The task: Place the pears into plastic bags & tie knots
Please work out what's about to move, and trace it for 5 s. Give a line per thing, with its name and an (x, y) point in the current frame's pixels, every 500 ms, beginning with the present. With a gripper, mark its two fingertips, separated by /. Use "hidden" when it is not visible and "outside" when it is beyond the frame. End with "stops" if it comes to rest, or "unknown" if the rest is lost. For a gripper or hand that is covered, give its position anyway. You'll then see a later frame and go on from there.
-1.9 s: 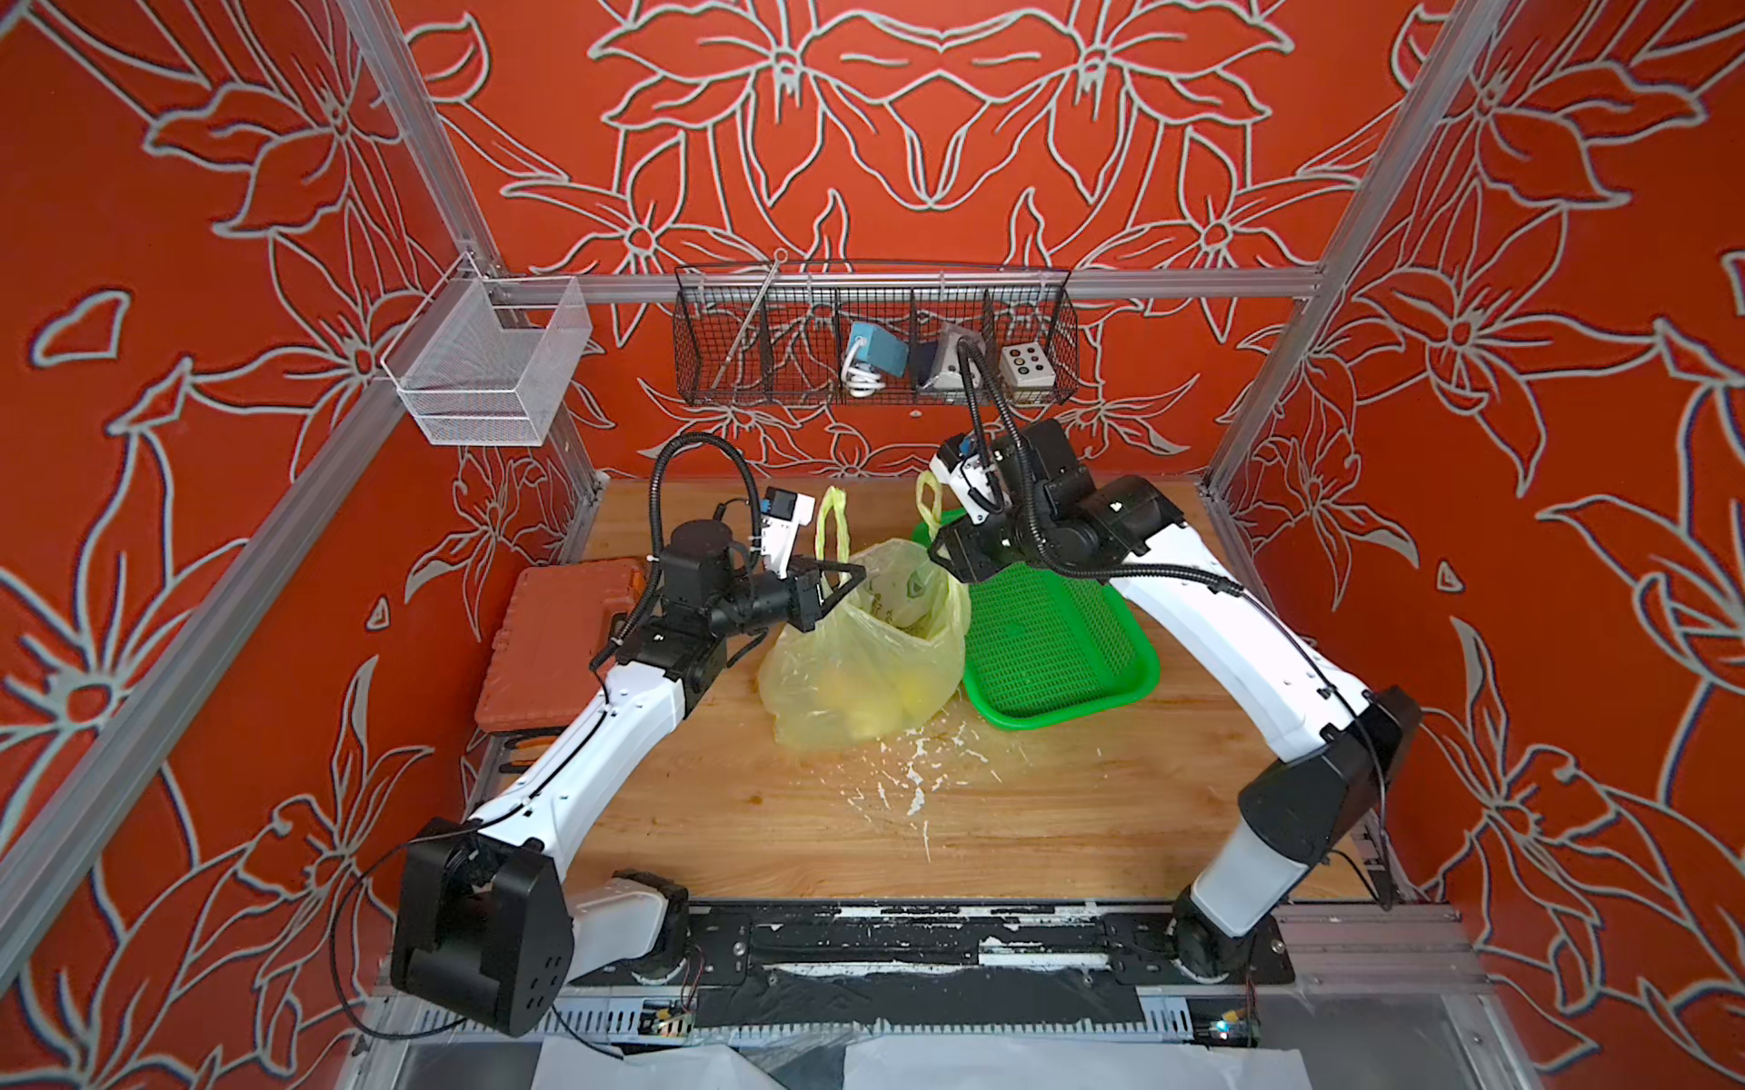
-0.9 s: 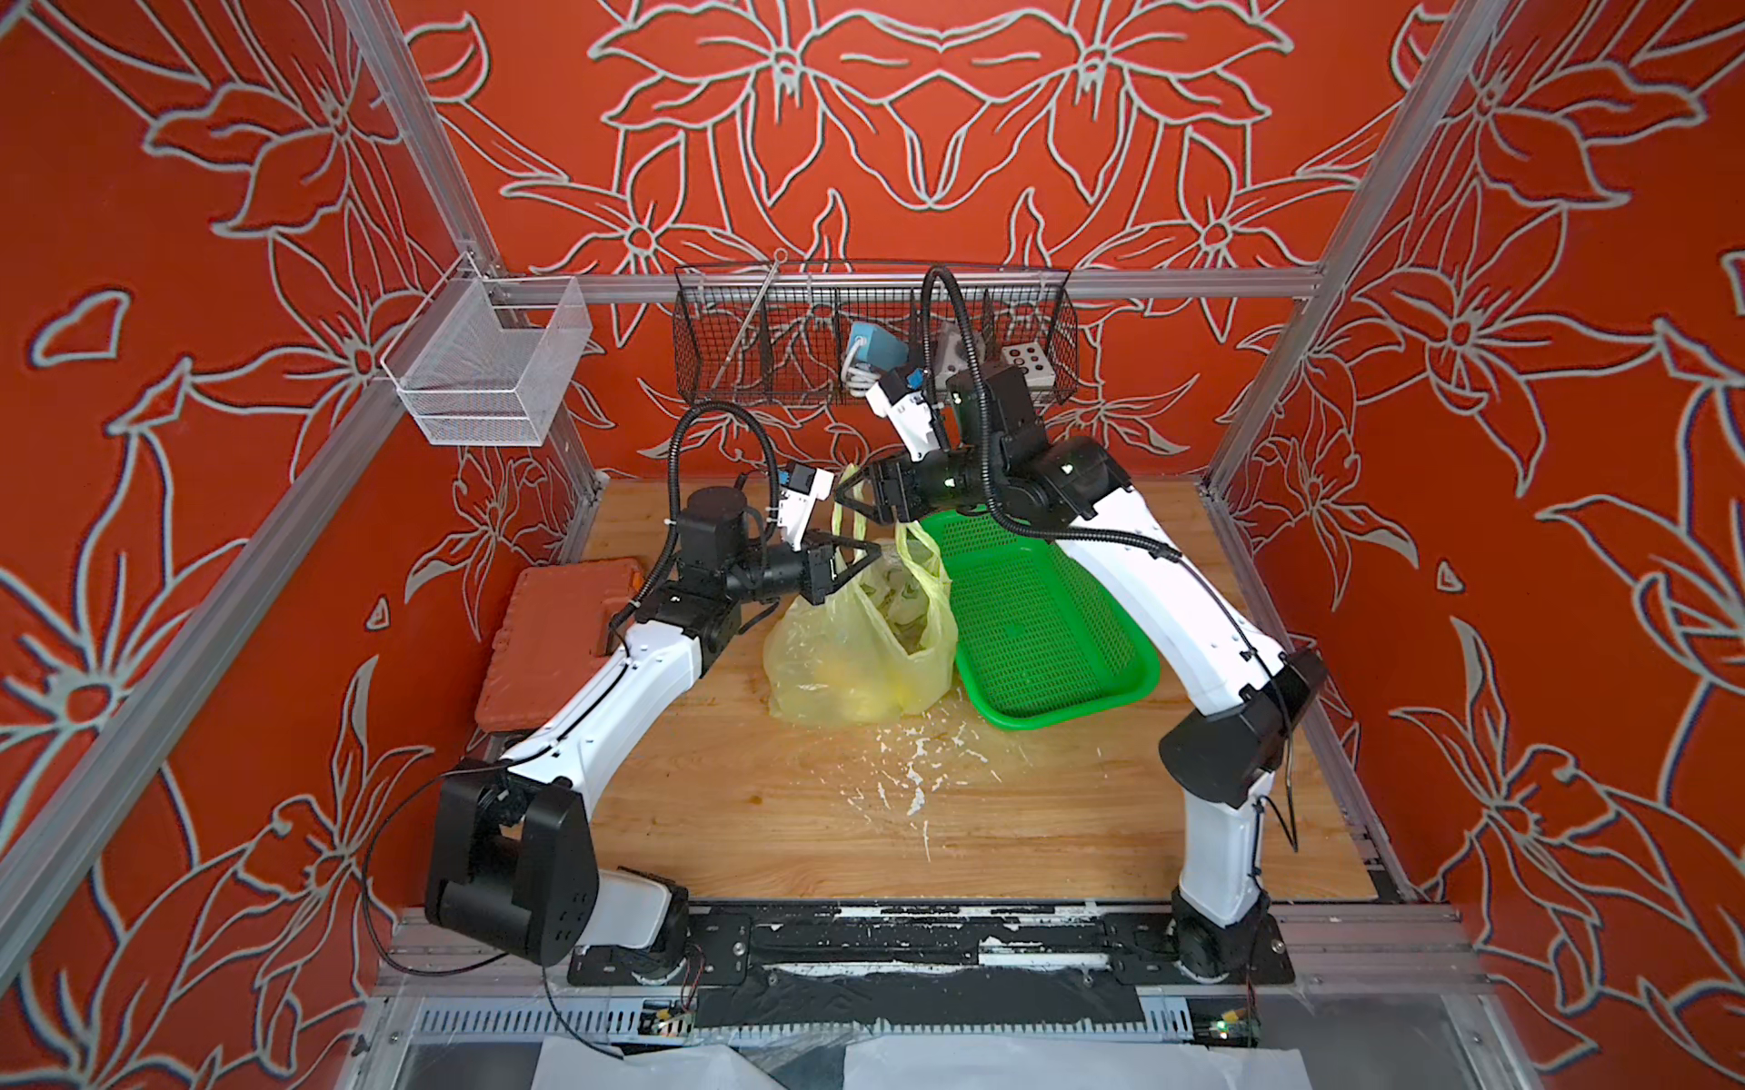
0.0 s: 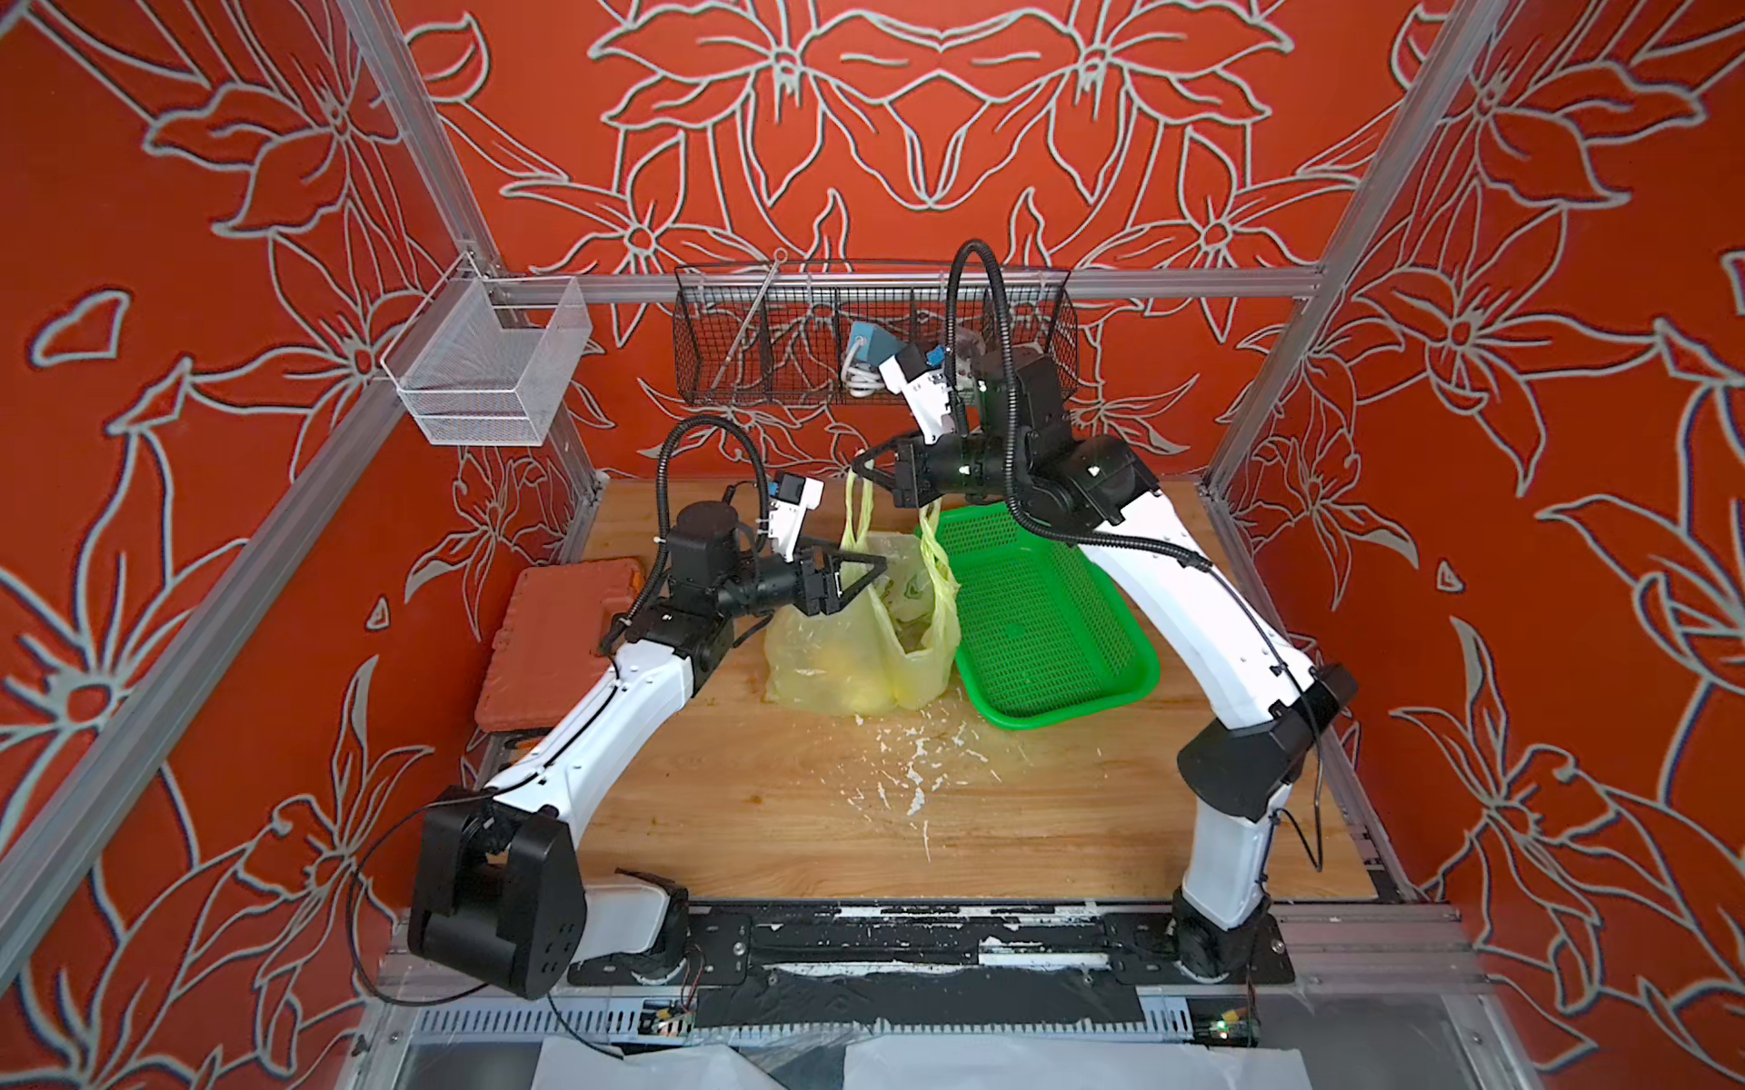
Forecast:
robot's right gripper: (855, 464)/(856, 463) (856, 469)/(857, 469) (849, 466)/(849, 466) (847, 469)/(848, 469) (847, 470)/(847, 470) (898, 457)/(927, 448) (947, 563)/(971, 550) (906, 586)/(928, 568) (904, 570)/(904, 570) (910, 569)/(910, 568) (910, 608)/(910, 607)

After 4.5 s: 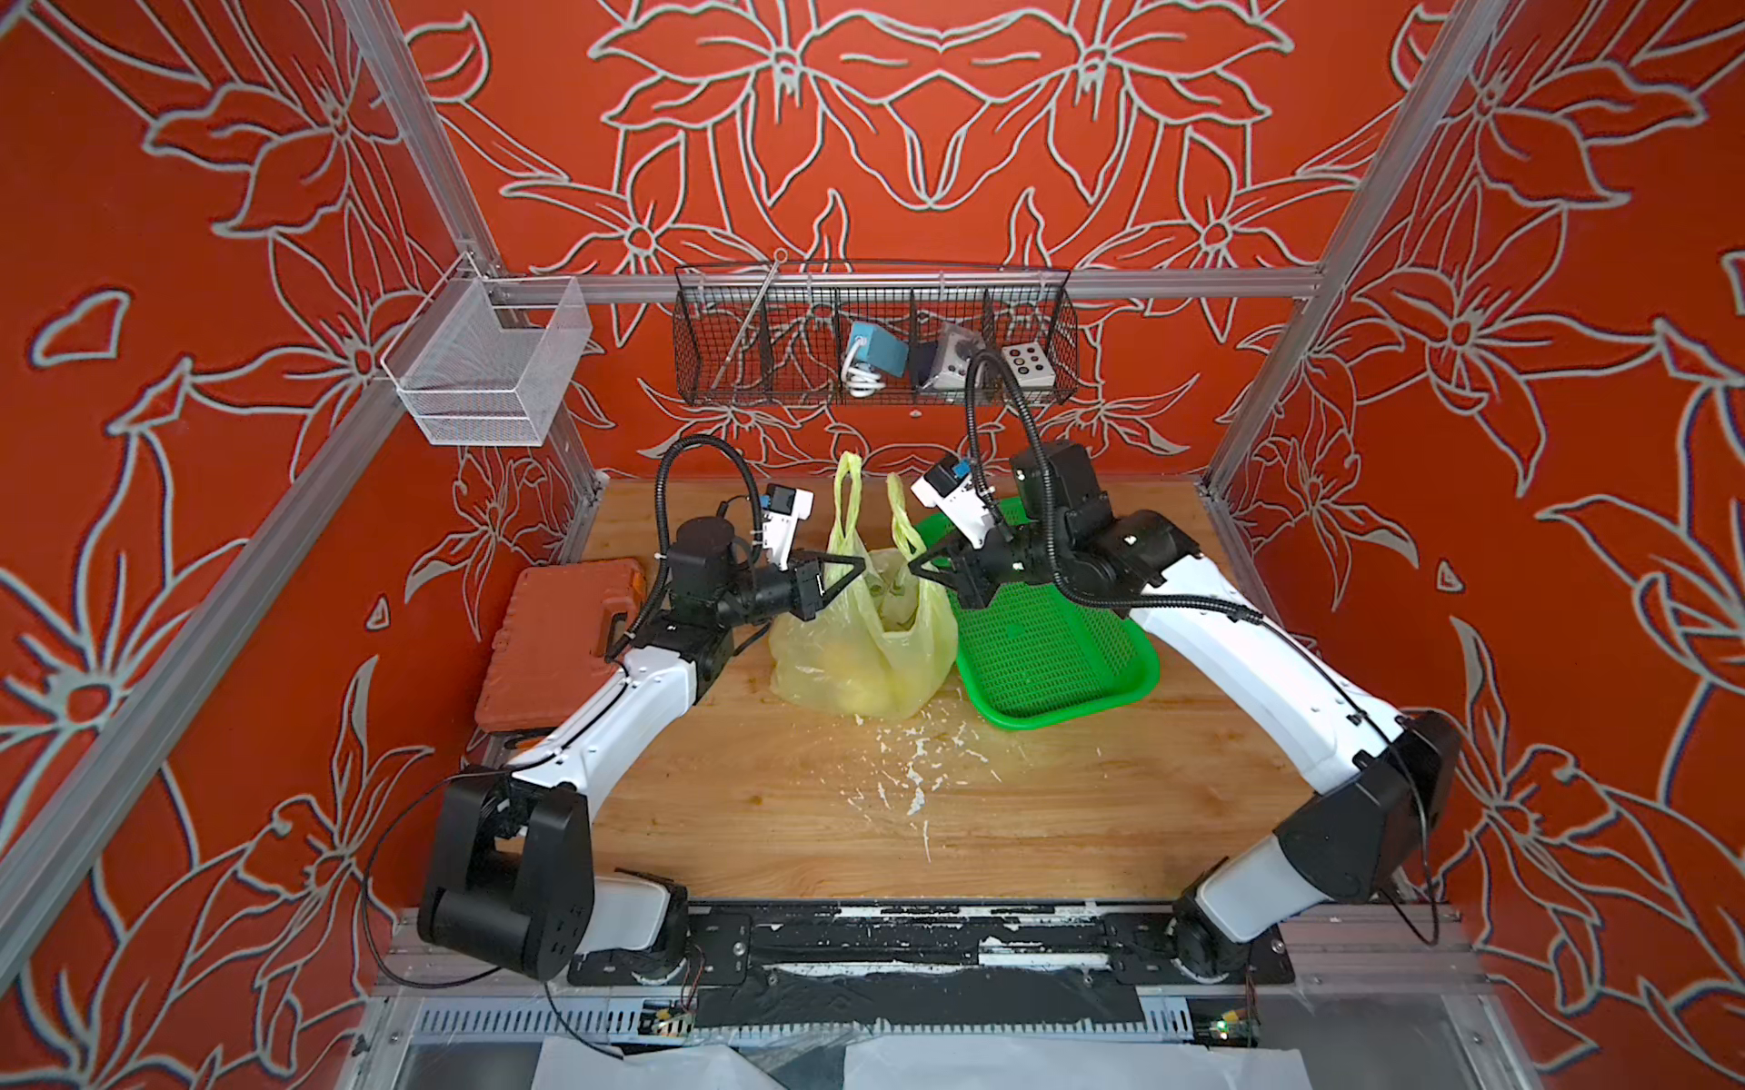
robot's left gripper: (864, 565)/(864, 566) (870, 574)/(871, 575) (876, 580)/(877, 581) (872, 587)/(882, 597) (864, 594)/(877, 605) (859, 582)/(870, 591) (844, 572)/(857, 580) (843, 573)/(852, 579) (840, 578)/(841, 579) stops
robot's right gripper: (910, 569)/(910, 568) (910, 608)/(910, 607) (915, 603)/(916, 601) (916, 600)/(916, 598) (914, 598)/(915, 596) (904, 605)/(904, 604) (897, 604)/(898, 602) (887, 611)/(887, 610) (886, 587)/(887, 586) (900, 562)/(901, 560) (903, 556)/(927, 529)

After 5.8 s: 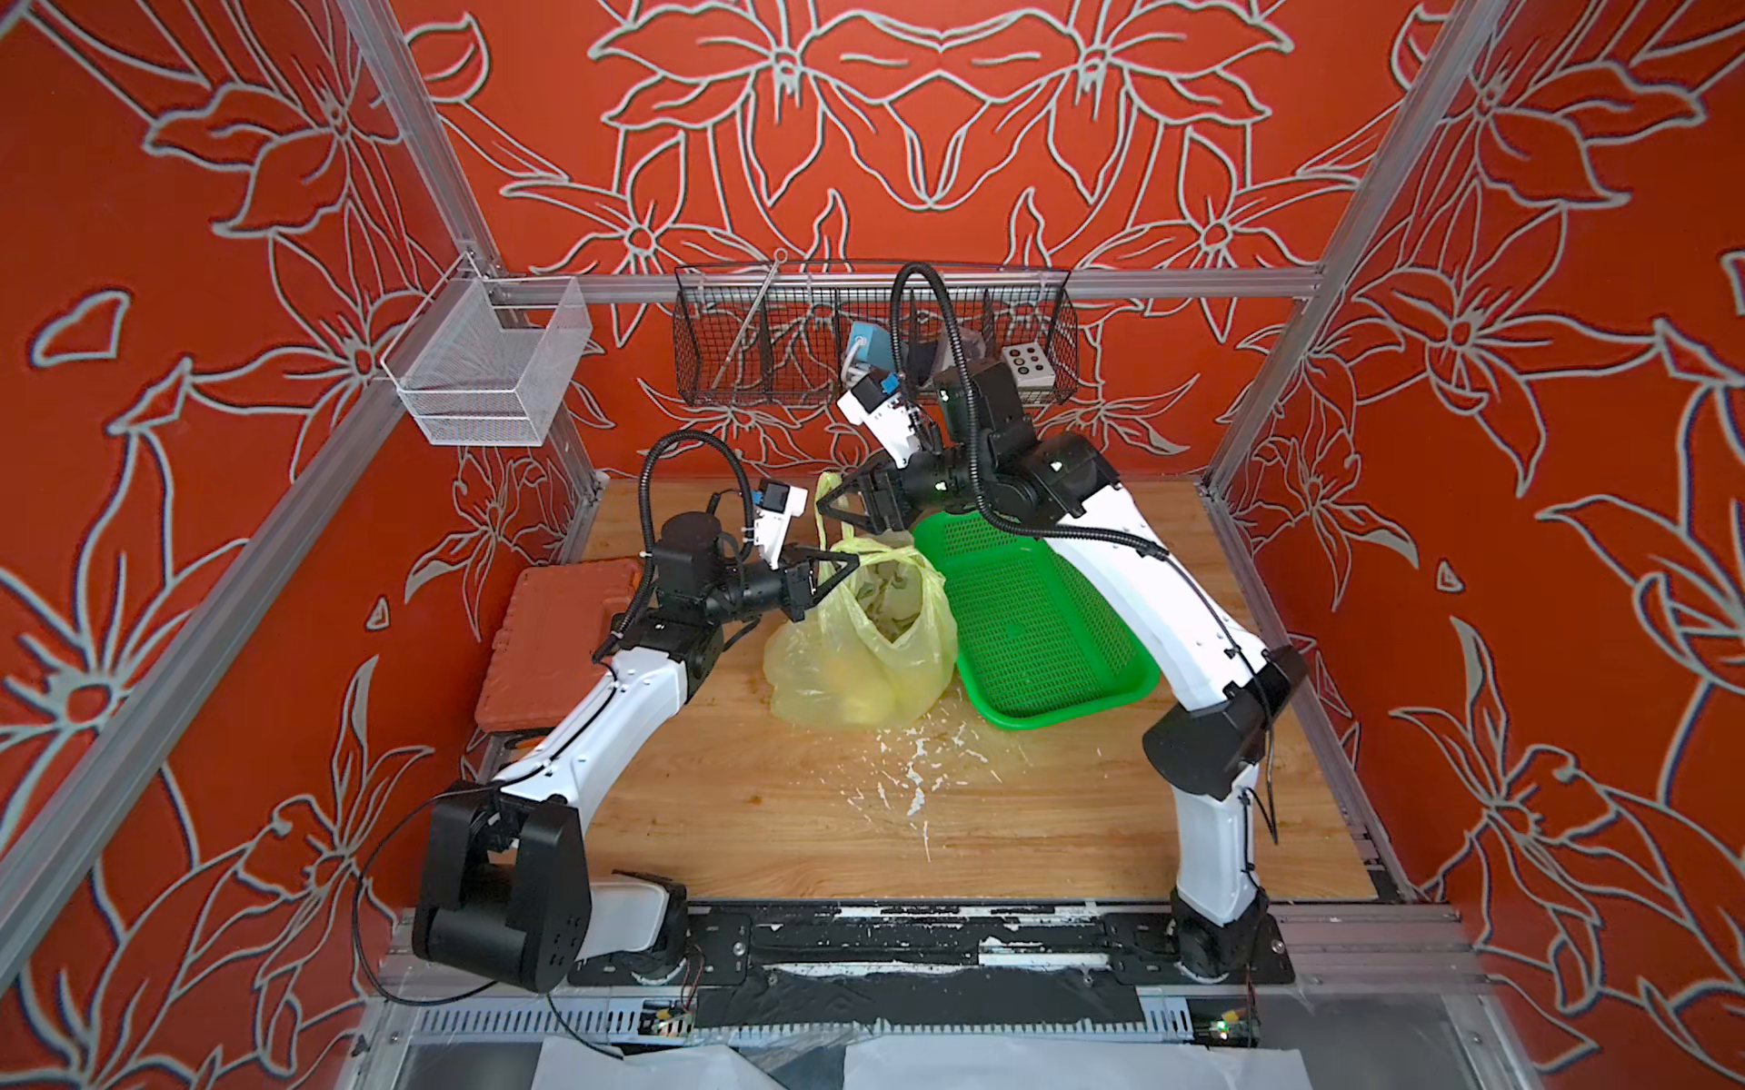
robot's left gripper: (857, 562)/(858, 562) (858, 562)/(859, 562) (855, 554)/(856, 555) (855, 554)/(855, 554) (846, 531)/(864, 540) (849, 502)/(873, 518) (857, 519)/(883, 533) (866, 527)/(890, 543) (872, 547)/(887, 557) (889, 556)/(890, 557) (886, 550)/(894, 554)
robot's right gripper: (819, 506)/(842, 487) (845, 477)/(845, 477) (888, 486)/(889, 486) (901, 471)/(902, 471) (900, 472)/(901, 472) (897, 473)/(898, 473) (895, 475)/(896, 474) (876, 483)/(877, 482) stops

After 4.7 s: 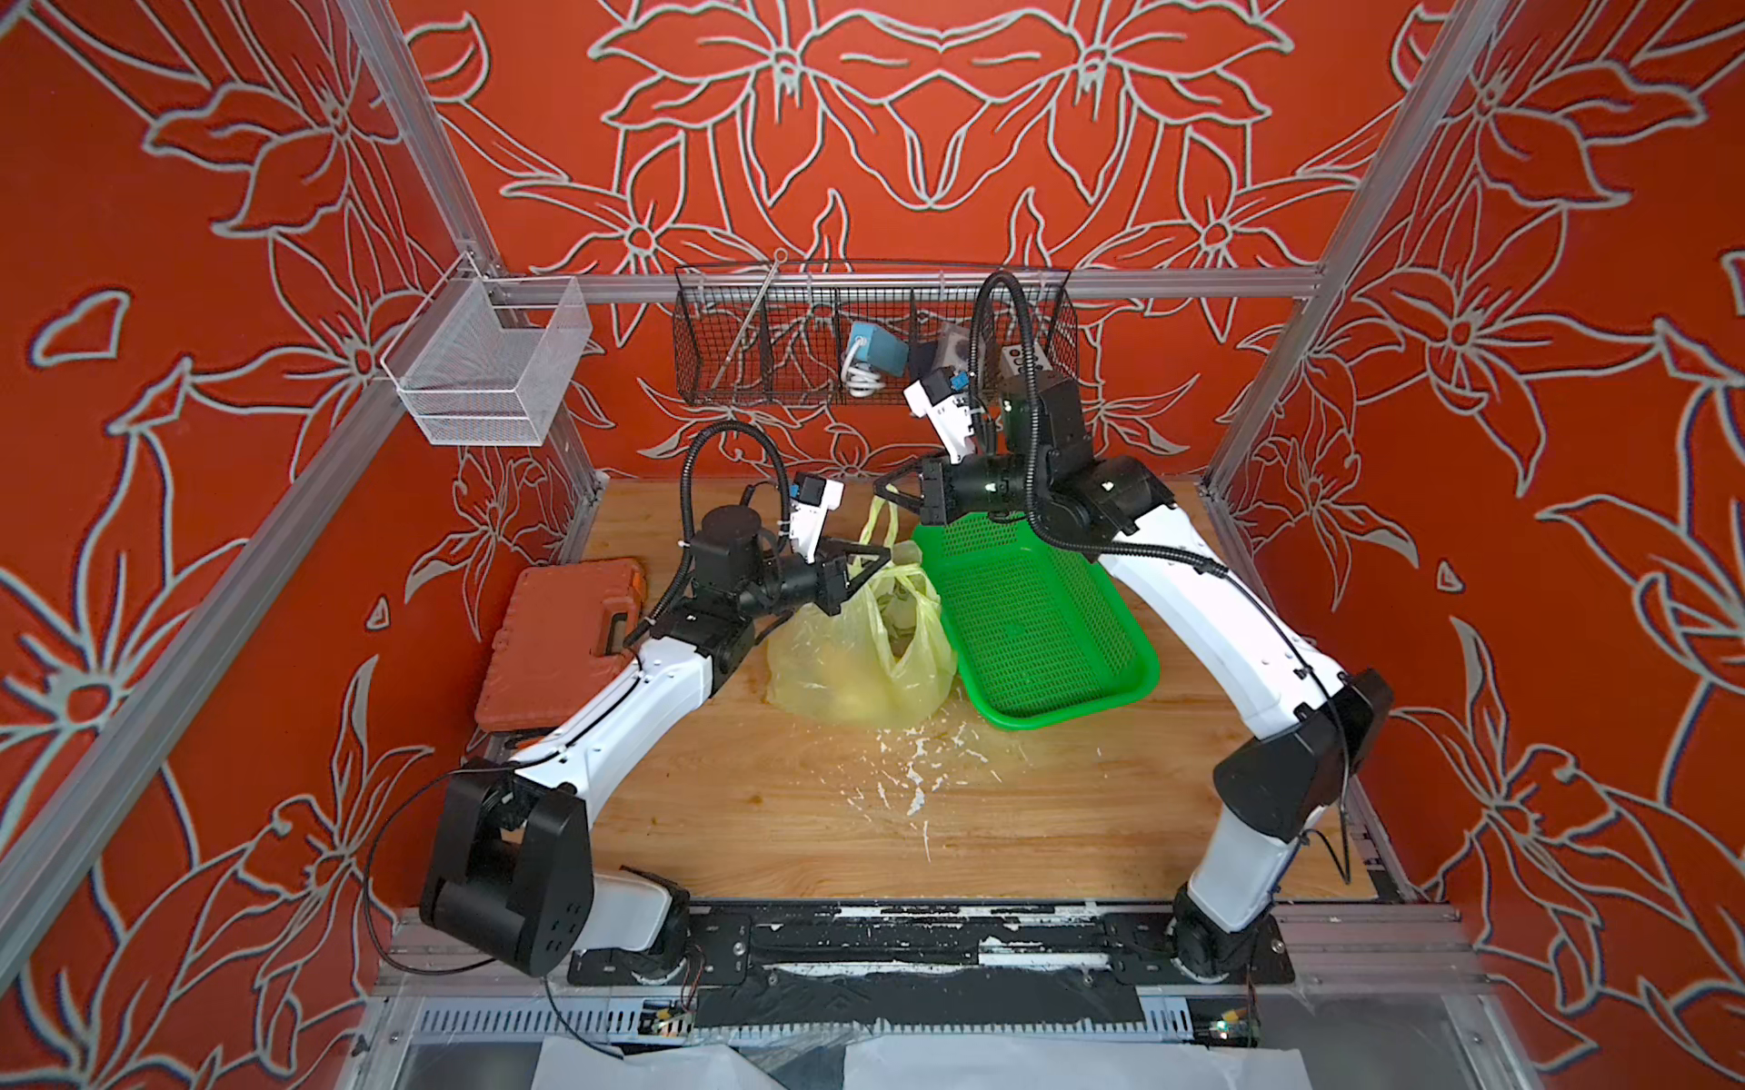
robot's right gripper: (874, 488)/(875, 488) (875, 491)/(876, 491) (876, 494)/(876, 494) (876, 503)/(877, 502) (899, 580)/(900, 579) (886, 600)/(887, 600) (880, 604)/(886, 602) (890, 613)/(909, 608) (899, 561)/(922, 564) (894, 532)/(896, 533) (912, 554)/(913, 554)

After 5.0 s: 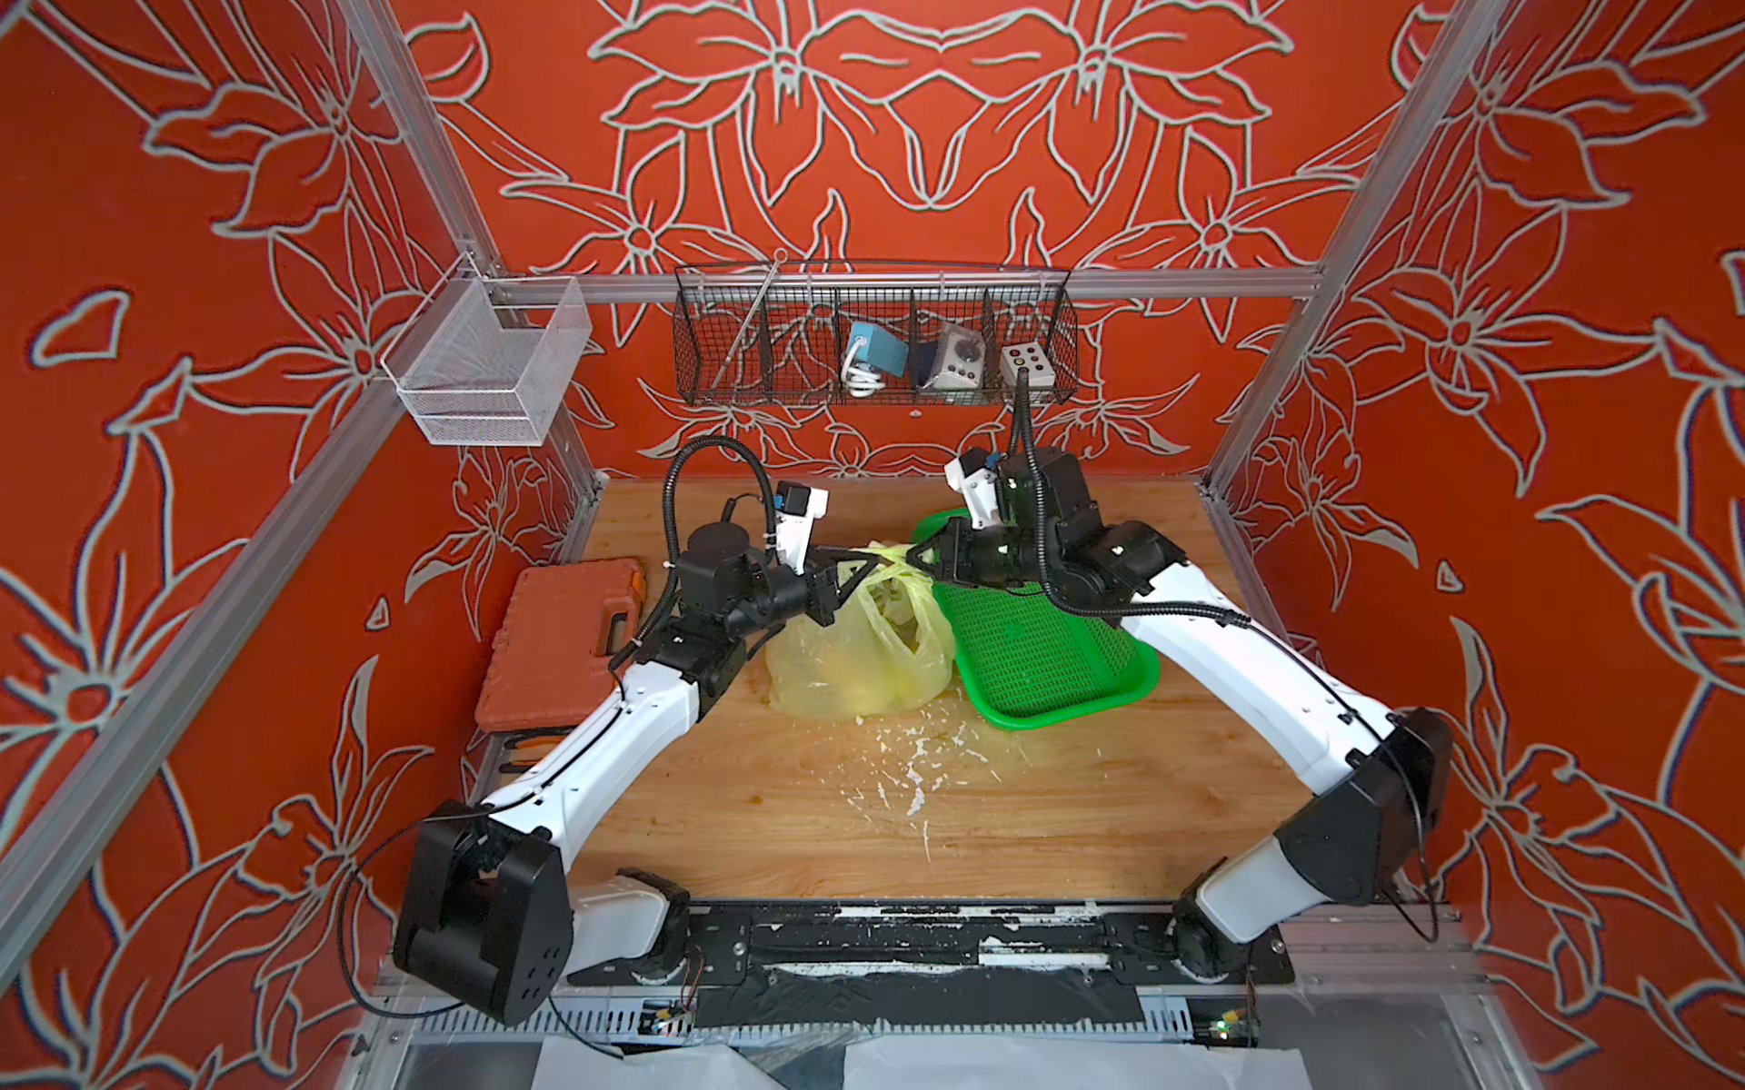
robot's right gripper: (911, 555)/(912, 555) (910, 578)/(911, 578) (886, 598)/(886, 598) (886, 595)/(887, 595) (890, 595)/(890, 595) (894, 596)/(895, 596) (922, 569)/(945, 576) (867, 567)/(885, 584) (866, 563)/(887, 583) (869, 537)/(886, 559) (865, 559)/(883, 591)

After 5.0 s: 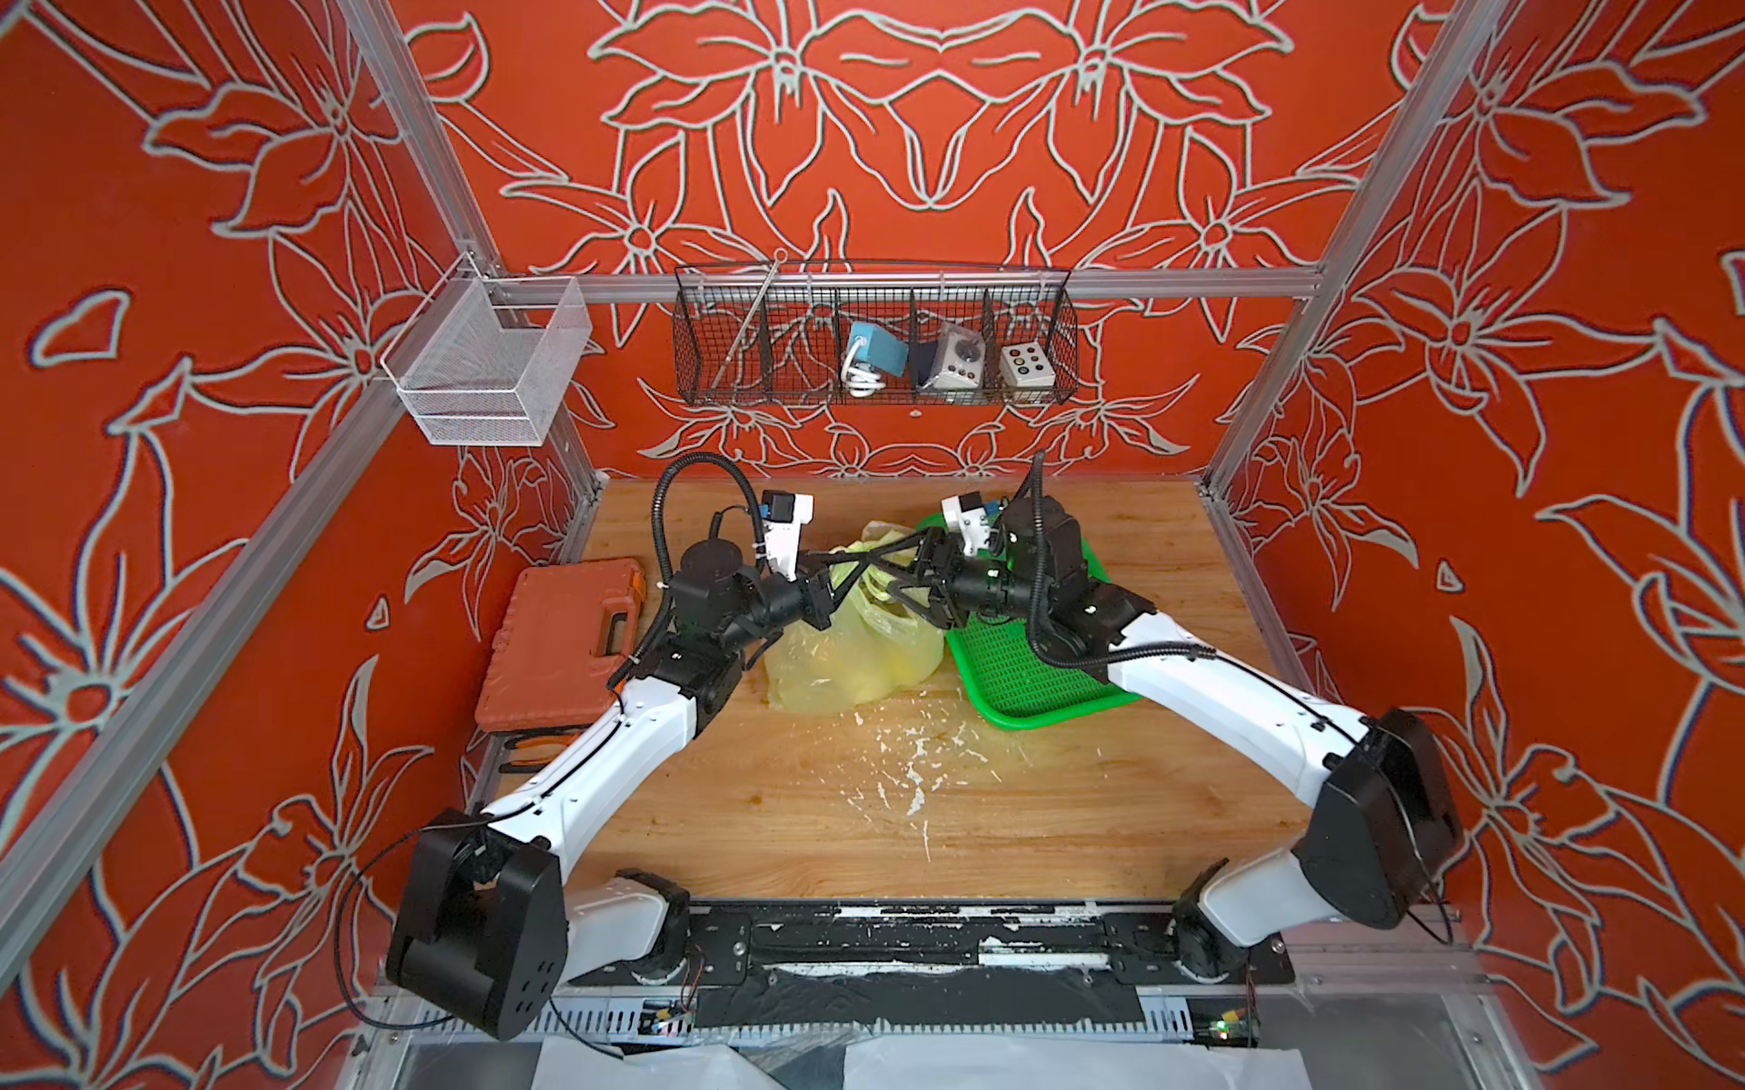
robot's left gripper: (868, 559)/(869, 559) (872, 561)/(873, 561) (876, 564)/(876, 564) (876, 566)/(876, 567) (874, 563)/(875, 564) (878, 578)/(879, 579) (873, 580)/(874, 580) (873, 580)/(874, 581) (874, 581)/(875, 582) (864, 582)/(882, 592) (834, 540)/(855, 545)
robot's right gripper: (869, 557)/(886, 588) (848, 547)/(863, 581) (850, 525)/(862, 558) (862, 515)/(867, 546) (873, 506)/(871, 530) (869, 495)/(864, 520) (896, 534)/(906, 555) (879, 537)/(892, 555) (856, 556)/(862, 563) (858, 540)/(858, 540) (872, 560)/(872, 560)

